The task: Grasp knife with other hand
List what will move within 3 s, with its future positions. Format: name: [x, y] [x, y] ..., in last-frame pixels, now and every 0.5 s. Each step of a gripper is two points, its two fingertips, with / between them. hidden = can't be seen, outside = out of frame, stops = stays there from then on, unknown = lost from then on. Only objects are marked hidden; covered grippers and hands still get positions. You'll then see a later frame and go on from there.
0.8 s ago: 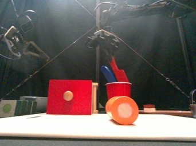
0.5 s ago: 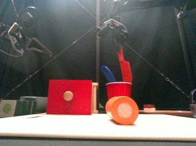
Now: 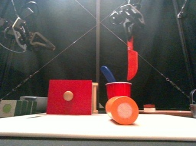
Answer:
red plastic knife: [132, 59] [129, 61] [119, 57] [110, 55] [108, 53] [108, 52] [113, 56]
left gripper: [55, 47]/[54, 50] [62, 43]/[60, 46] [72, 43]/[71, 46] [89, 46]/[88, 53] [97, 53]/[95, 58] [100, 60]/[97, 61] [96, 62]/[94, 63]
right gripper: [128, 41]/[132, 39] [136, 41]/[140, 40] [135, 37]/[138, 38] [129, 34]/[132, 36] [128, 32]/[130, 34] [131, 33]/[133, 35] [145, 43]/[146, 45]

